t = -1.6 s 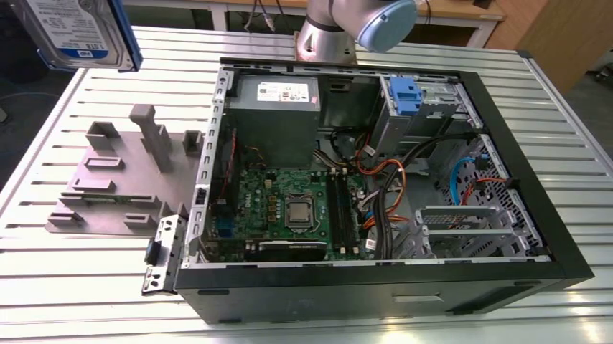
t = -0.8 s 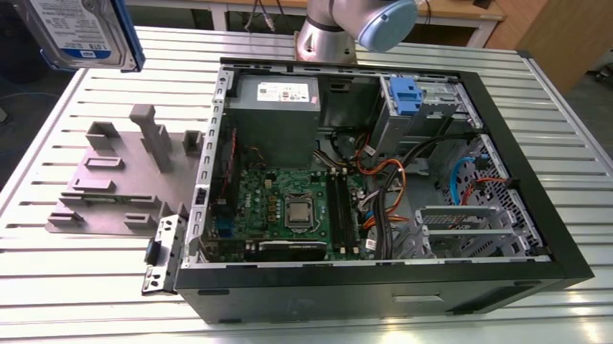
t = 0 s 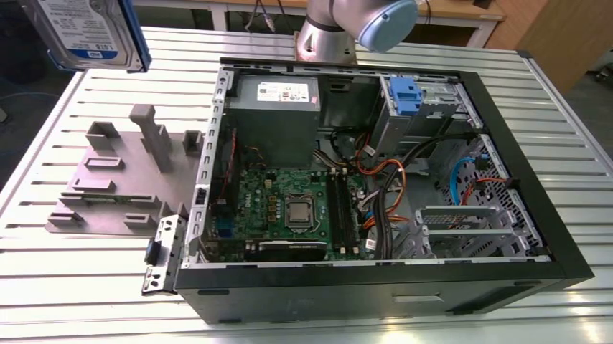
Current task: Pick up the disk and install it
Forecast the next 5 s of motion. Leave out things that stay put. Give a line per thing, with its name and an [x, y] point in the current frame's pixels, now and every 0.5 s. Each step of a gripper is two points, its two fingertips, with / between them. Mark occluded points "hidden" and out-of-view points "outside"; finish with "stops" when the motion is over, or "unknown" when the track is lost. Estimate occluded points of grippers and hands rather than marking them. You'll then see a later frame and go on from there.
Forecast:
hard disk in blue caddy: [83, 15] [87, 15] [90, 15] [93, 15] [98, 15] [104, 16] [109, 16] [114, 16] [118, 16] [123, 17] [127, 17]

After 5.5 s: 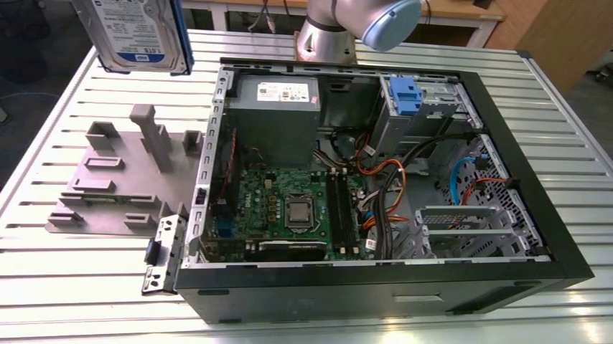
hard disk in blue caddy: [131, 17] [135, 17] [141, 17] [147, 17] [152, 18] [157, 18] [163, 18] [169, 18] [176, 19] [184, 19] [193, 19]

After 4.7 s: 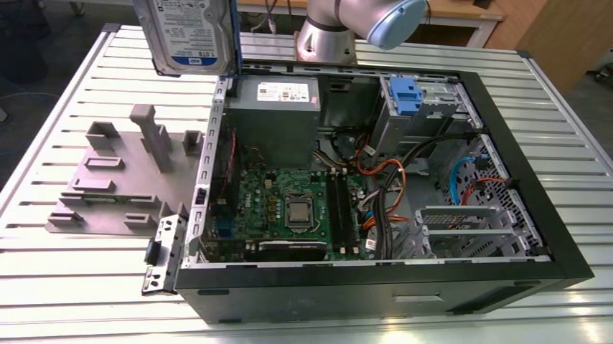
hard disk in blue caddy: [188, 19] [196, 19] [203, 20] [207, 22] [211, 25] [216, 29] [219, 33] [224, 36] [232, 36] [240, 38] [249, 39]
gripper: outside outside outside outside outside outside/[179, 0] outside/[180, 7] outside/[187, 9] outside/[198, 11] [211, 0]/[208, 13] [221, 2]/[217, 14]

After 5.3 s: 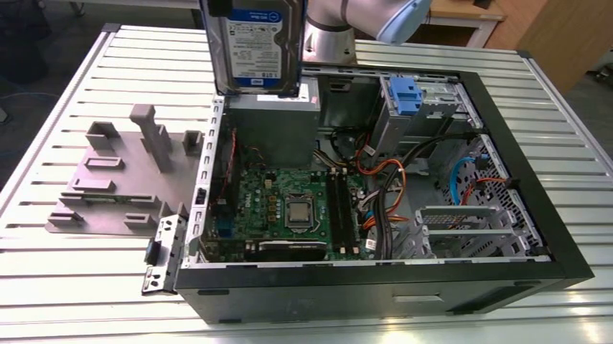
hard disk in blue caddy: [254, 39] [264, 40] [273, 42] [279, 45] [285, 47] [292, 50] [298, 53] [305, 56] [313, 59] [321, 61] [332, 63]
gripper: [227, 2]/[224, 15] [236, 4]/[233, 16] [246, 5]/[244, 18] [255, 7]/[253, 20] [261, 9]/[260, 22] [265, 13]/[264, 26] [269, 18]/[268, 31] [273, 23]/[273, 37] [282, 26]/[282, 40] [292, 28]/[292, 42] [302, 30]/[302, 44]

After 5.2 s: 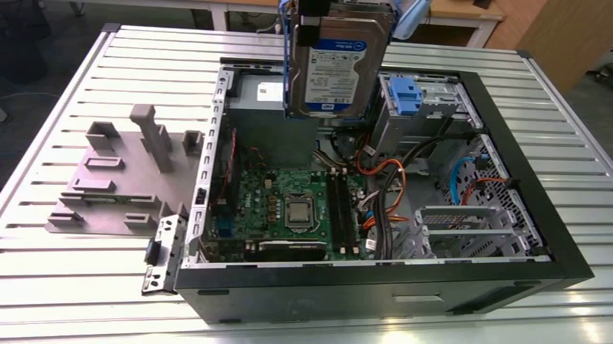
hard disk in blue caddy: [336, 63] [342, 64] [343, 64] [344, 64] [344, 65] [346, 69] [347, 74] [348, 81] [350, 88] [352, 95] [355, 100]
gripper: [306, 30]/[307, 44] [313, 31]/[315, 45] [314, 31]/[315, 45] [314, 31]/[315, 45] [314, 32]/[316, 46] [315, 36]/[316, 50] [315, 41]/[317, 56] [316, 47]/[317, 63] [317, 54]/[318, 71] [317, 61]/[319, 78] [318, 67]/[320, 85]

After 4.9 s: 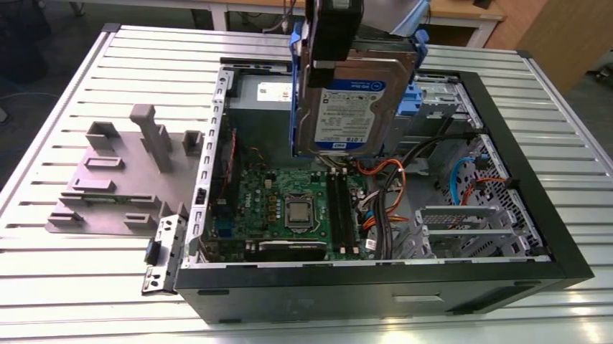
hard disk in blue caddy: [354, 99] [358, 102] [368, 104] [378, 106] [381, 109] [384, 115] [388, 121] [395, 123] [403, 125] [411, 126] [419, 127]
gripper: [318, 66]/[320, 84] [320, 70]/[322, 88] [331, 71]/[333, 90] [343, 72]/[346, 91] [345, 75]/[348, 93] [347, 82]/[350, 101] [350, 88]/[354, 108] [353, 89]/[356, 109] [363, 91]/[367, 111] [375, 92]/[380, 112] [382, 94]/[387, 114]

